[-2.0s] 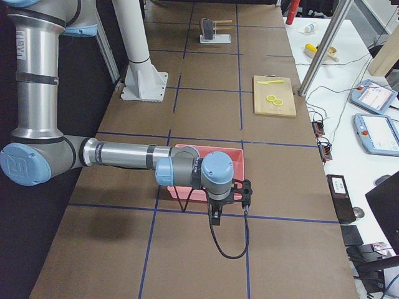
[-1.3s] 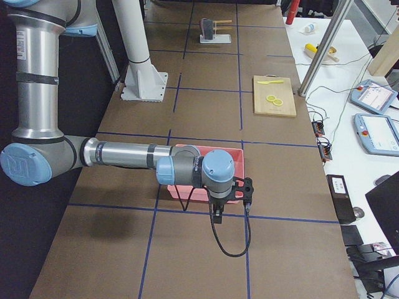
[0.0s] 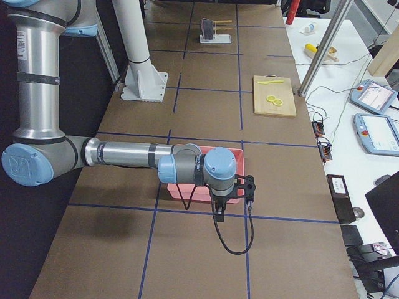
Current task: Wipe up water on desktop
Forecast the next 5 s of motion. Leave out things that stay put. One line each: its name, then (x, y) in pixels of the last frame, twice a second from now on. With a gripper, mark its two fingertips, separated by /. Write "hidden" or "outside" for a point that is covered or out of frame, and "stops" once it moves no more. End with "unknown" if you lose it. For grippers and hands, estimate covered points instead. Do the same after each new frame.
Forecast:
robot's left gripper: (211, 4)/(216, 6) (209, 13)/(215, 15) (207, 19)/(212, 21) (206, 20)/(211, 22) (207, 21)/(210, 22) (206, 21)/(209, 22) (207, 22)/(209, 22) (207, 22)/(208, 22) (207, 22)/(207, 22) (207, 19)/(207, 19) (211, 12)/(211, 12)
robot's right gripper: (222, 192)/(221, 216) (223, 192)/(222, 215) (223, 192)/(222, 215) (223, 192)/(222, 215) (223, 192)/(222, 215) (223, 192)/(222, 215) (223, 192)/(222, 215) (223, 192)/(222, 215) (223, 192)/(222, 215) (225, 190)/(224, 213) (232, 182)/(233, 205)

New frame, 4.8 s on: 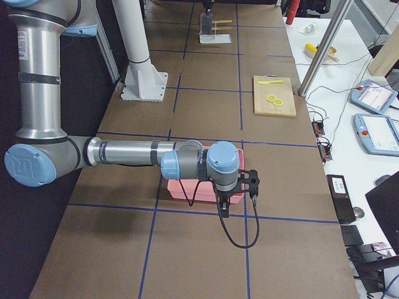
gray and pink cloth: (206, 24) (215, 20) (224, 17) (229, 19) (231, 26) (232, 33) (230, 46) (227, 56) (224, 59) (221, 62) (220, 63)
robot's left gripper: (208, 16)/(208, 16) (215, 8)/(215, 8) (225, 3)/(226, 3) (230, 10)/(230, 10) (233, 19)/(233, 19) (238, 29)/(238, 29) (236, 39)/(236, 40) (227, 49)/(228, 49) (224, 53)/(224, 53) stops
robot's right gripper: (226, 189)/(226, 212) (244, 170)/(247, 192) (249, 149)/(257, 168) (258, 108)/(268, 122) (245, 73)/(257, 84) (225, 63)/(237, 71) (217, 60)/(229, 68) (214, 60)/(225, 67) (212, 61)/(223, 68) (212, 61)/(221, 67) (216, 64)/(217, 65)

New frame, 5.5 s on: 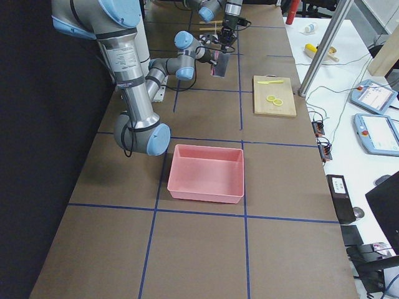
gray and pink cloth: (220, 64) (215, 66) (224, 75) (224, 92) (221, 104) (218, 116) (215, 128) (209, 124) (202, 117) (203, 117) (208, 121)
robot's left gripper: (223, 53)/(224, 53) (221, 48)/(231, 51) (223, 39)/(234, 41) (226, 21)/(236, 22) (225, 1)/(233, 3) outside outside outside outside outside outside
robot's right gripper: (216, 64)/(216, 64) (216, 65)/(217, 65) (225, 71)/(226, 72) (226, 86)/(226, 86) (219, 108)/(219, 108) (213, 124)/(213, 124) (212, 126)/(212, 126) (207, 120)/(208, 121) (198, 110)/(199, 111) (192, 103)/(193, 104) (199, 107)/(199, 108)

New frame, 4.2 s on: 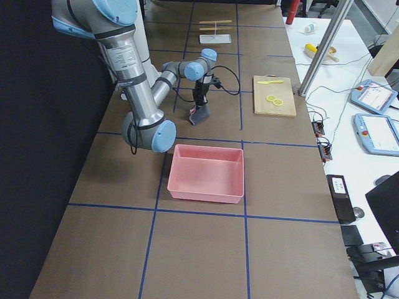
gray and pink cloth: (199, 114) (205, 118) (210, 123) (215, 127) (212, 122) (207, 116) (205, 110) (217, 105) (230, 100) (234, 106) (221, 134)
robot's right gripper: (195, 107)/(196, 108) (193, 103)/(194, 103) (205, 114)/(205, 114) (222, 130)/(222, 131) (225, 133)/(226, 134) (211, 121)/(211, 121) (199, 105)/(199, 106) (205, 89)/(205, 89) (226, 87)/(226, 88) (235, 110)/(236, 111) (214, 152)/(214, 153)

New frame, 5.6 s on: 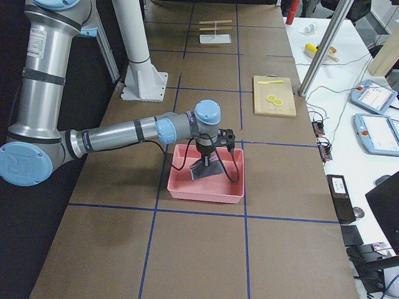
gray and pink cloth: (206, 168) (206, 172) (205, 175) (205, 179) stops
robot's right gripper: (204, 161)/(205, 165) (207, 155)/(209, 172) (218, 178)/(221, 199) (214, 206)/(216, 230) (223, 200)/(221, 223) (224, 190)/(223, 213) stops

